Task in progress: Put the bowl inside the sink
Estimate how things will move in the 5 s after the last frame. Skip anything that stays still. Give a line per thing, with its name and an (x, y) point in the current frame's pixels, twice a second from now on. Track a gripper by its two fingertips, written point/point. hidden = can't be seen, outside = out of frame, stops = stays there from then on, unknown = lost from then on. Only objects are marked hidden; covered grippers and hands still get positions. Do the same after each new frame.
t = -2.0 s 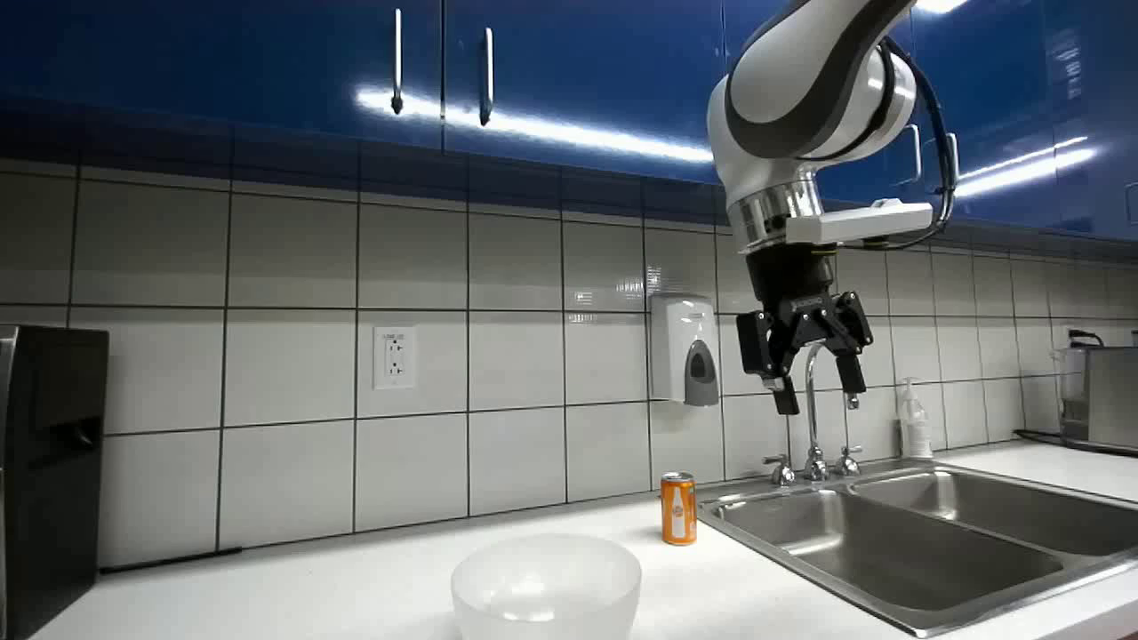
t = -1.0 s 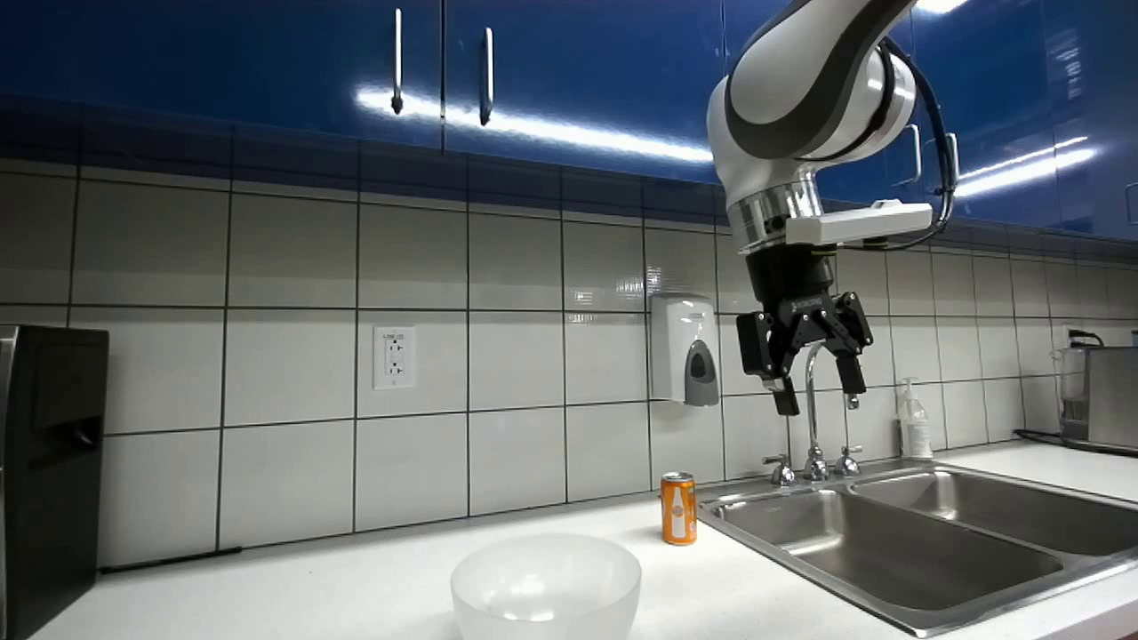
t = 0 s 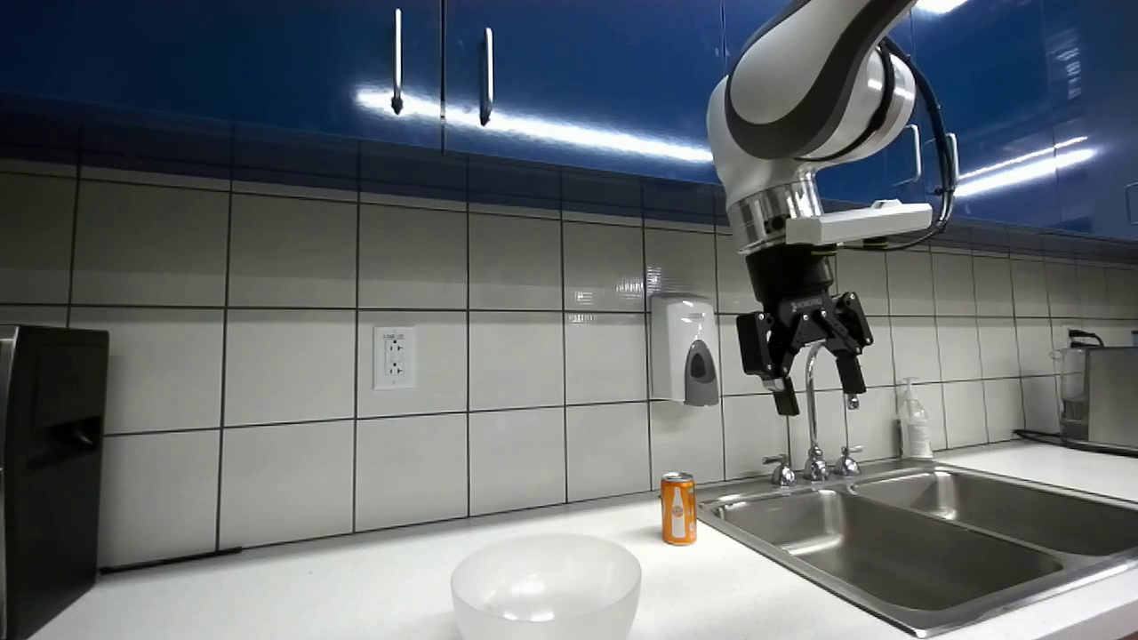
gripper: (850, 393)/(793, 413) (846, 395)/(790, 415) (783, 407)/(731, 431) (703, 430)/(651, 458) (612, 458)/(549, 488) (539, 512)/(463, 552) (487, 563)/(401, 609) (490, 585)/(408, 630) (488, 598)/outside (489, 599)/outside (474, 618)/(442, 636)

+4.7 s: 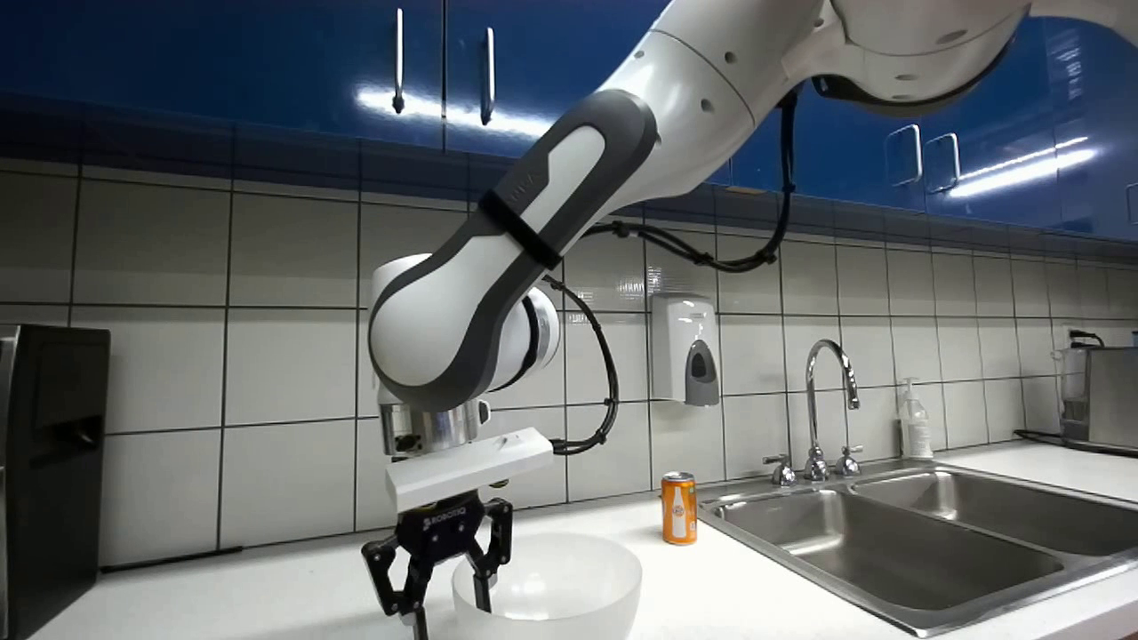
translucent white bowl: (546, 599) (541, 596) (558, 572) (580, 546) (642, 496) (711, 470) (769, 460) (823, 451) (856, 451) (873, 460) (866, 486)
gripper: (483, 610)/outside (466, 624)/(457, 629) (478, 614)/(474, 616) (505, 558)/(501, 560) (570, 503)/(567, 505) (637, 475)/(634, 476) (699, 463)/(696, 464) (758, 454)/(755, 455) (797, 451)/(794, 452) (833, 464)/(831, 466) (825, 491)/(823, 492)

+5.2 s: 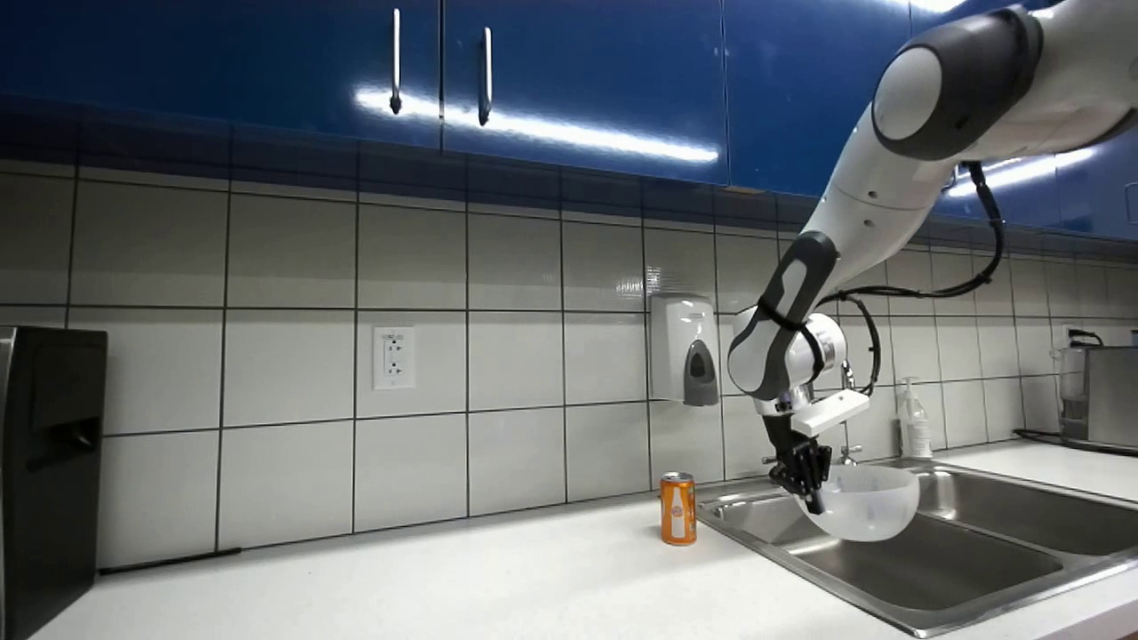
translucent white bowl: (857, 501) (862, 521) (869, 536) (877, 550) (882, 560) (885, 571) stops
gripper: (819, 511)/(817, 513) (818, 532)/(816, 534) (832, 542)/(830, 543) (835, 558)/(833, 559) (838, 567)/(836, 568) (843, 571)/(835, 576) (850, 558)/(823, 576) (850, 518)/(818, 538) (857, 482)/(823, 500) (874, 462)/(835, 479) (897, 481)/(853, 499)

